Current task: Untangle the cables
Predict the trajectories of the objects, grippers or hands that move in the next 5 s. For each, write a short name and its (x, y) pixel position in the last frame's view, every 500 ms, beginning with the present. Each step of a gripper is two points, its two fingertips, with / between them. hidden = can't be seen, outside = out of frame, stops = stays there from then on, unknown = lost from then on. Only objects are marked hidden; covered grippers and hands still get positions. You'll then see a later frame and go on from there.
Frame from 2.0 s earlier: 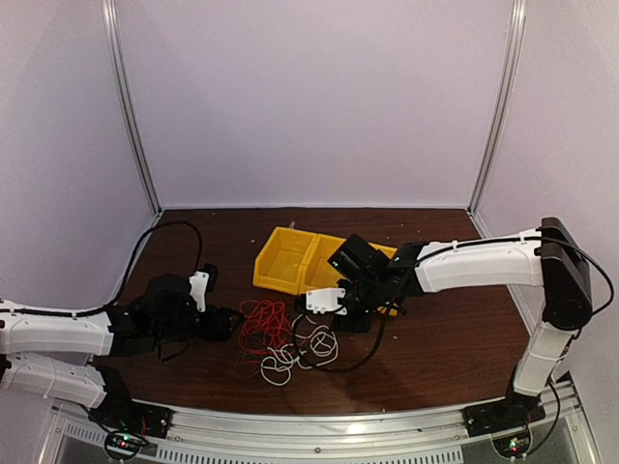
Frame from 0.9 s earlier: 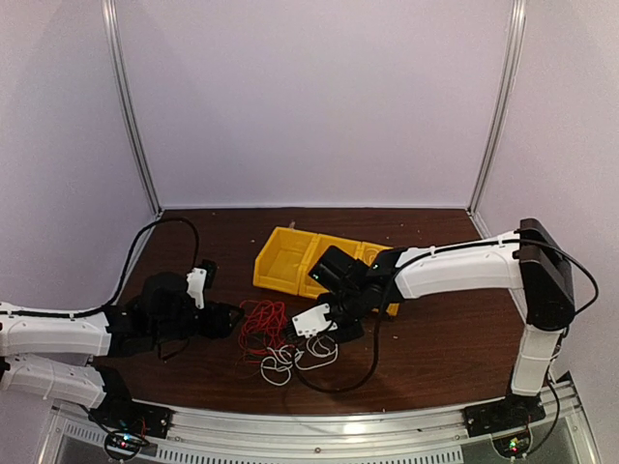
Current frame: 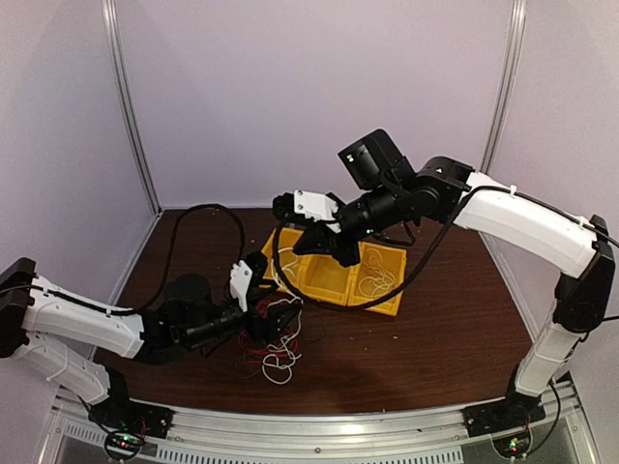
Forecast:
white cable: (288, 298) (288, 244) (307, 199) (334, 168) (338, 222) (344, 243) (339, 255) (334, 268) (333, 276) stops
left gripper: (279, 285)/(302, 304) (305, 295)/(318, 308) (298, 307)/(309, 319) (289, 316)/(302, 328) (277, 312)/(298, 328) (254, 307)/(281, 326) (250, 310)/(279, 329) (246, 314)/(277, 332) (248, 316)/(278, 334) (245, 314)/(275, 333) (246, 311)/(273, 326)
right gripper: (293, 250)/(294, 247) (296, 189)/(296, 185) (327, 146)/(327, 142) (351, 122)/(351, 118) (346, 170)/(346, 167) (342, 206)/(342, 203) (340, 230)/(341, 228) (338, 255)/(340, 253) (334, 264)/(337, 262) (344, 246)/(349, 239) (328, 284)/(335, 275)

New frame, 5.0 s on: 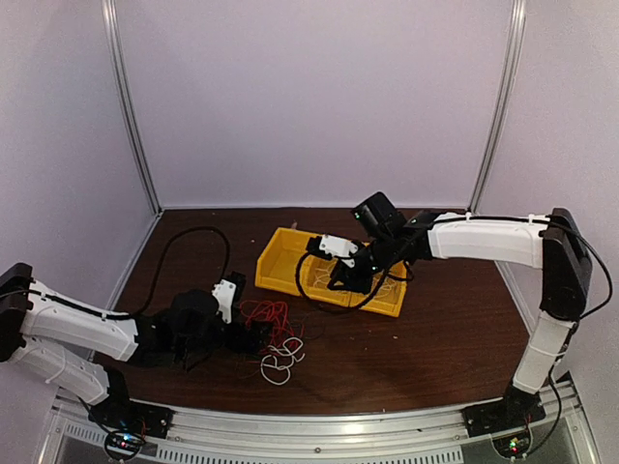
white cable: (332, 276) (332, 276) (331, 276) (331, 276) (331, 268) (349, 236) (379, 243) (381, 271) (378, 277) (379, 279) hidden
right gripper: (327, 287)/(334, 277) (318, 285)/(324, 277) (326, 271)/(329, 268) (324, 274)/(327, 271) (328, 259)/(330, 256) (357, 205)/(359, 202) (387, 215)/(389, 212) (386, 255)/(388, 252) (378, 272)/(381, 269) (378, 254)/(387, 244) (326, 322)/(336, 309)

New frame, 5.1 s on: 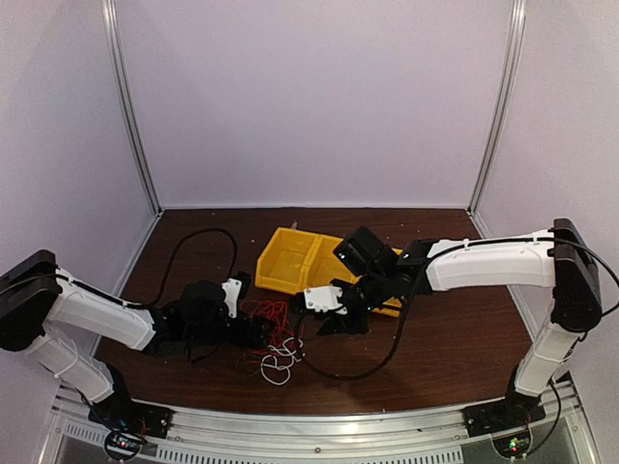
white cable: (282, 361) (282, 361) (280, 345) (279, 269) (305, 188) (357, 238) (373, 256) (378, 264) (379, 274) (378, 280) (378, 281)
thick red cable: (270, 328) (270, 328) (271, 327) (273, 327) (274, 327) (273, 328) (272, 328) (271, 328) (271, 328) (277, 334) (291, 350)
thin red cable: (269, 321) (269, 321) (269, 321) (271, 322) (272, 322) (271, 323) (270, 323) (269, 323) (269, 323) (275, 329) (289, 346)
thin dark green cable: (295, 334) (295, 334) (294, 331) (289, 324) (288, 322) (287, 322) (287, 322) (286, 322) (285, 322) (289, 328) (298, 343)
thin dark green cable: (253, 354) (253, 354) (254, 353) (254, 350) (254, 350) (254, 350) (254, 350) (254, 350) (254, 350) (259, 357) (270, 374)
left gripper: (255, 313)/(276, 324) (267, 326)/(279, 333) (268, 328)/(277, 335) (272, 334)/(274, 340) (277, 330)/(279, 335) (276, 332)/(278, 337) (275, 333)/(277, 337) (274, 333)/(276, 337) (274, 333)/(276, 338) (278, 341)/(280, 346) (288, 360)/(290, 365)
right gripper: (317, 334)/(328, 320) (304, 351)/(313, 341) (293, 324)/(297, 320) (289, 220)/(290, 216) (336, 145)/(336, 141) (372, 200)/(373, 197) (391, 224)/(392, 221) (399, 236)/(400, 233) (394, 255)/(396, 251) (387, 264)/(391, 258) (384, 255)/(392, 245)

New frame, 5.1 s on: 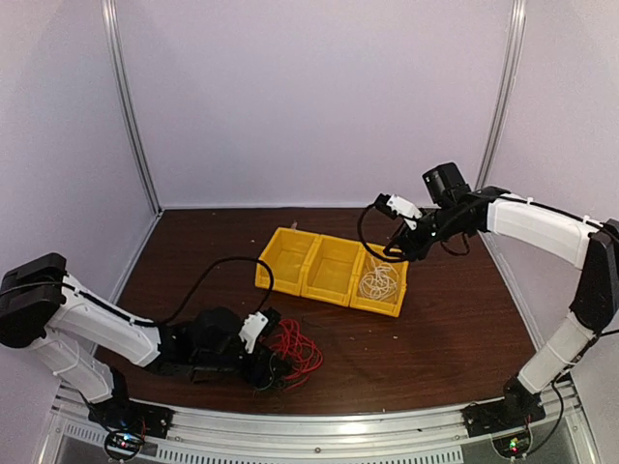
thin dark green cable: (300, 346) (345, 368) (354, 379) (352, 379) (352, 379) (322, 317) (304, 261) (339, 175) (389, 125) (360, 189) (353, 205)
left gripper: (290, 363)/(292, 369) (240, 320)/(264, 333) (228, 325)/(256, 335) (248, 333)/(268, 341) (246, 327)/(271, 337) (257, 299)/(280, 321) (280, 295)/(298, 318) (299, 324)/(308, 336) (293, 337)/(300, 349) (279, 323)/(298, 344) (255, 316)/(279, 336)
right gripper: (383, 253)/(393, 243) (329, 316)/(334, 299) (324, 359)/(324, 339) (340, 371)/(342, 353) (343, 388)/(345, 379) (312, 293)/(314, 288) (294, 213)/(295, 209) (339, 110)/(340, 106) (391, 40)/(392, 36) (366, 100)/(367, 96) (353, 122)/(354, 118)

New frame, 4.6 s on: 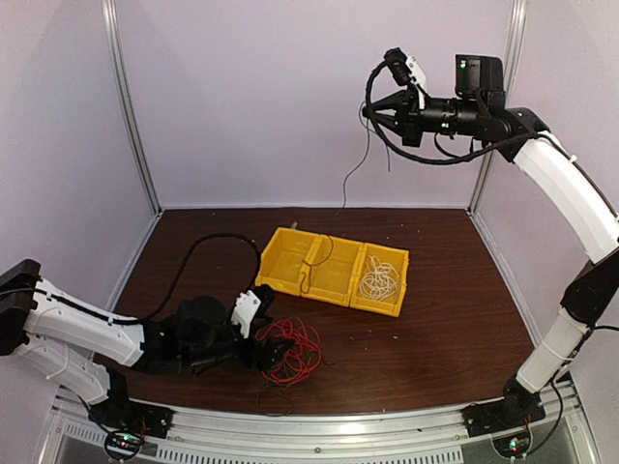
thick red cable: (291, 352) (289, 351) (289, 351) (289, 351) (289, 351) (289, 351) (289, 351) (289, 351) (289, 351) (286, 350) (280, 341)
thin red cable: (289, 347) (287, 346) (287, 346) (287, 346) (287, 346) (287, 346) (287, 346) (287, 346) (286, 346) (284, 345) (275, 292)
thin dark green cable: (341, 201) (356, 208) (340, 242) (331, 264) (330, 270) stops
thin dark green cable: (278, 388) (278, 388) (278, 388) (278, 388) (278, 388) (278, 388) (278, 388) (278, 388) (278, 388) (275, 386) (257, 378)
left gripper: (273, 320)/(295, 342) (250, 315)/(274, 335) (243, 318)/(269, 336) (238, 319)/(265, 337) (238, 319)/(265, 337) (238, 319)/(265, 337) (245, 327)/(268, 342) (256, 340)/(273, 348) (271, 345)/(283, 352) (274, 346)/(281, 353) (272, 345)/(275, 350)
right gripper: (362, 113)/(363, 109) (350, 128)/(351, 125) (336, 190)/(337, 187) (329, 232)/(330, 229) (330, 249)/(332, 246) (332, 254)/(338, 248) (328, 295)/(334, 285) (318, 360)/(325, 346) (308, 375)/(314, 366) (303, 367)/(307, 363) (285, 263)/(287, 260)

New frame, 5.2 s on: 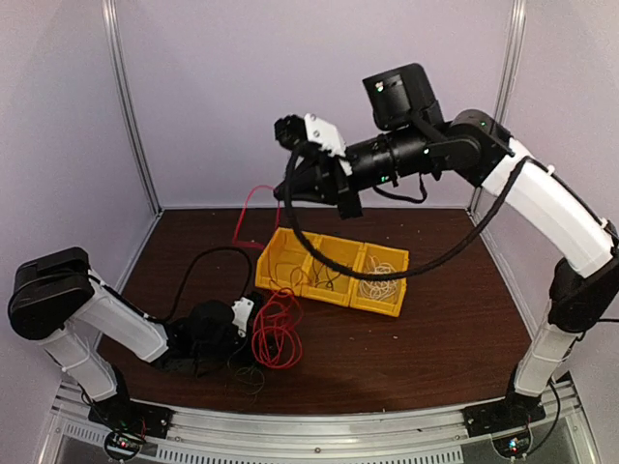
thick red cable: (277, 334) (304, 353) (302, 351) stops
thin red cable: (269, 256) (311, 192) (307, 191) (300, 192) (302, 193) (306, 185) (310, 164) (300, 208) (292, 243) (288, 258) (284, 264)
thin dark green cable: (246, 373) (243, 379) (234, 380) (229, 377) stops
left gripper: (270, 343)/(273, 348) (280, 341)/(283, 345) (253, 281)/(276, 299) (272, 272)/(295, 295) (299, 279)/(308, 288) (307, 229)/(309, 232) (293, 148)/(294, 152) (286, 180)/(287, 184) (282, 216)/(283, 224) (280, 233)/(279, 250) (282, 235)/(280, 253)
right gripper: (274, 194)/(275, 190) (322, 97)/(322, 94) (318, 100)/(318, 96) (315, 100)/(315, 96) (317, 106)/(317, 102) (330, 136)/(330, 133) (334, 140)/(334, 137) (315, 186)/(316, 183) (301, 221)/(302, 217) (294, 237)/(296, 233) (293, 238)/(300, 227)

